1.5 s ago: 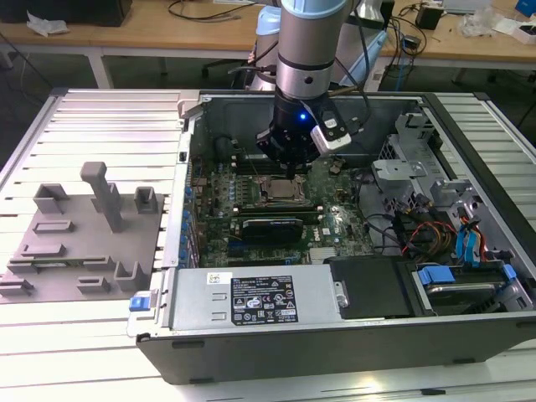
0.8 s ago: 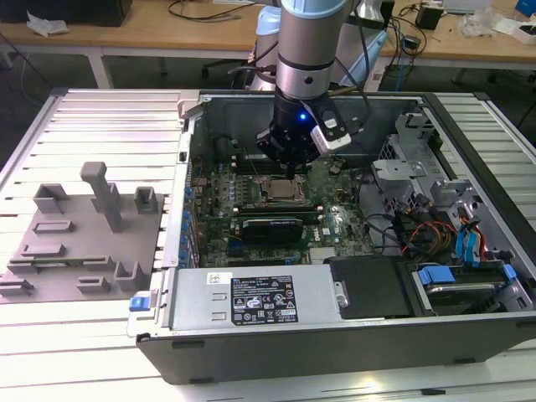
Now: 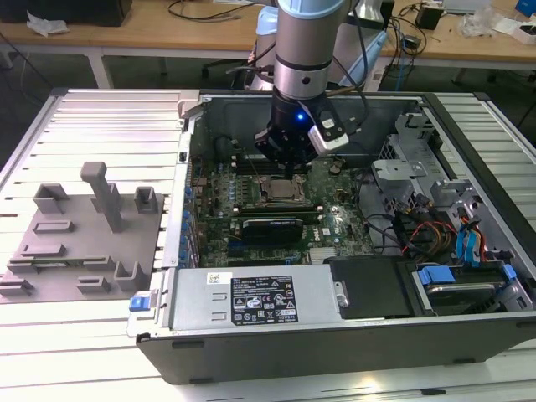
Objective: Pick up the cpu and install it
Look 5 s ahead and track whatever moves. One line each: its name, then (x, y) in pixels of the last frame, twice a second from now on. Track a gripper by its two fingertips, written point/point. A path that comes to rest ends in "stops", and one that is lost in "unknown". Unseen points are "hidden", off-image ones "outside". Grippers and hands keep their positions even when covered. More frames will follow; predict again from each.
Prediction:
gripper: (287, 178)/(287, 178) (287, 178)/(287, 178) (287, 178)/(286, 178) (286, 178)/(286, 178) (282, 179)/(281, 179) (280, 180)/(279, 180) (280, 180)/(279, 180) (278, 181)/(278, 181) (277, 182)/(276, 182) (274, 182)/(274, 182) (272, 185)/(271, 185)

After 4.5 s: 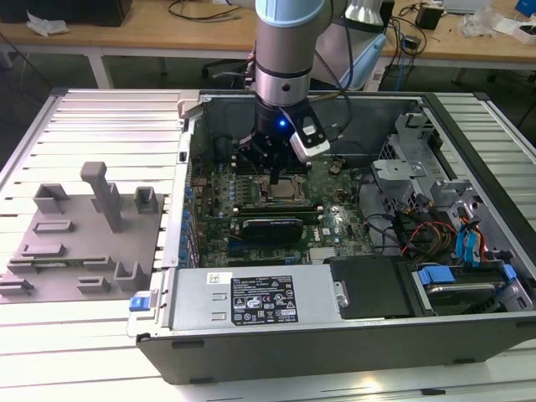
gripper: (274, 182)/(274, 182) (272, 185)/(271, 185) (268, 187)/(268, 187) (265, 189)/(265, 189) stops

